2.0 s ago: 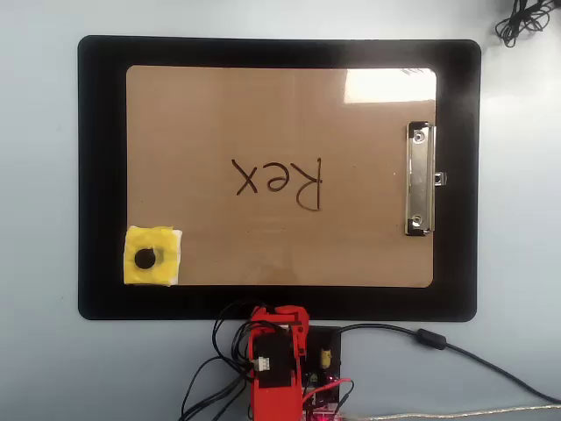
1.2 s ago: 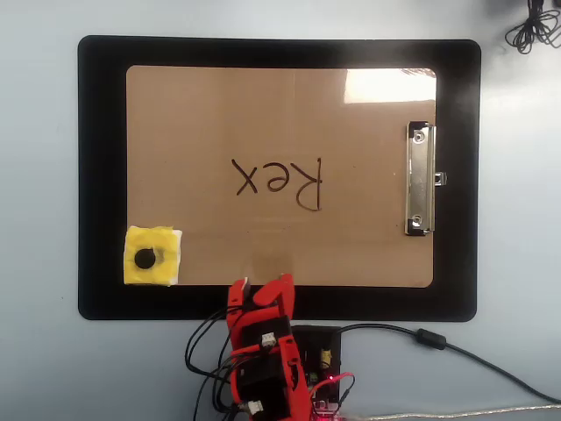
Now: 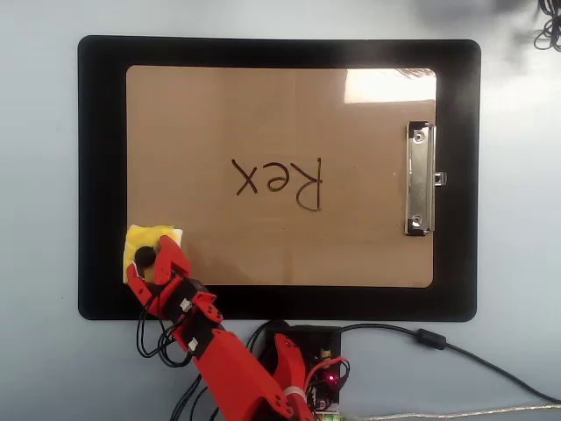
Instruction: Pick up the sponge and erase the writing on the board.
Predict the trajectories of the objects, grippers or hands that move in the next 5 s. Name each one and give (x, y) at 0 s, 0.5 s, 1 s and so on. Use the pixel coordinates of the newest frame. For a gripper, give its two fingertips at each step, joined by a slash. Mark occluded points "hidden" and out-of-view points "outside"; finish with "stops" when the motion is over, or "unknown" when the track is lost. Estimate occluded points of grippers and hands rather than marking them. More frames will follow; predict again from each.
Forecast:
yellow sponge with black knob: (152, 254) (152, 254) (152, 255) (160, 254) (239, 258) (307, 235) (328, 219) (322, 200) (323, 192) (323, 183) (317, 172)
red robot gripper: (133, 264)/(164, 237) (126, 252)/(146, 232) (125, 261)/(151, 235) (139, 246)/(152, 232) (227, 237)/(245, 232) (306, 210)/(322, 214) (328, 192)/(342, 197) (319, 173)/(334, 178) (321, 167)/(336, 171) (323, 160)/(337, 164) (317, 148)/(331, 151)

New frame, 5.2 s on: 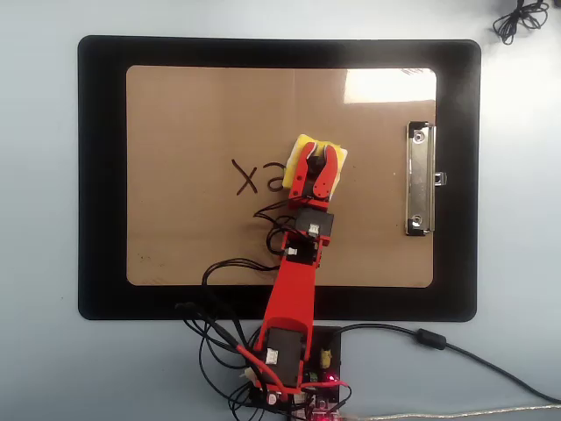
yellow sponge with black knob: (315, 168) (302, 181) (294, 208) (286, 184) (282, 159) (275, 192) (261, 176) (257, 177) (254, 205) (247, 212) (242, 216)
red robot gripper: (314, 143)/(328, 146) (298, 158)/(313, 161) (290, 185)/(304, 187) (282, 162)/(296, 163) (276, 137)/(290, 138) (269, 171)/(283, 171) (252, 155)/(267, 154) (248, 156)/(263, 155) (245, 184)/(260, 182) (237, 193)/(252, 190) (231, 196)/(245, 193)

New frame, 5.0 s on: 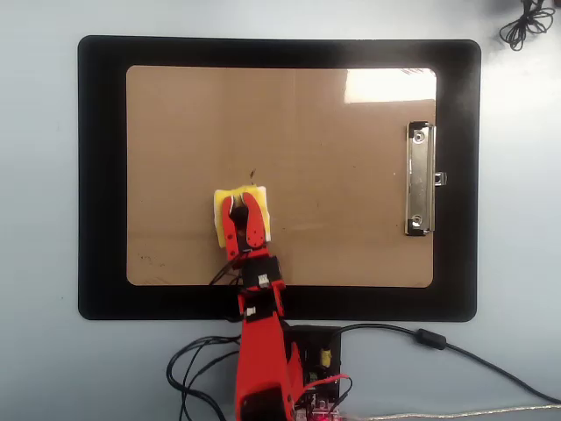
yellow sponge with black knob: (242, 216) (247, 207) (252, 191) (252, 190) (248, 187) (252, 180) (254, 198) (248, 209) (239, 225) (222, 228) (204, 231)
red robot gripper: (231, 196)/(245, 193) (238, 187)/(252, 186) (244, 170)/(258, 169) (244, 169)/(258, 168) (240, 165)/(254, 164) (244, 158)/(258, 157) (246, 175)/(261, 175) (240, 186)/(255, 186) (230, 203)/(244, 202) (210, 207)/(224, 203) (189, 210)/(205, 205)

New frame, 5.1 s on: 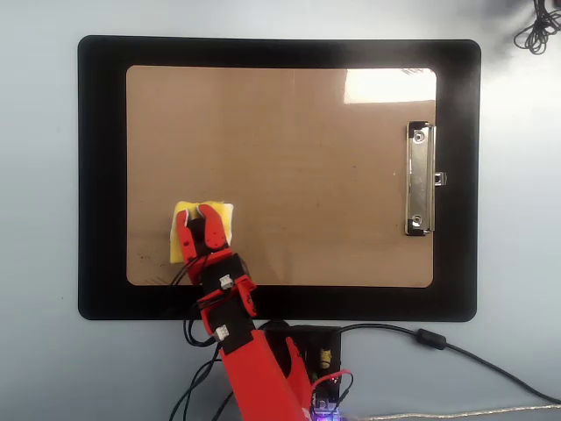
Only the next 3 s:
yellow sponge with black knob: (201, 232) (173, 243) (152, 253) stops
red robot gripper: (185, 210)/(201, 205) (148, 225)/(167, 215) (127, 238)/(151, 225) (165, 250)/(204, 237) (201, 272)/(231, 263) (237, 294)/(259, 289) (266, 312)/(281, 310)

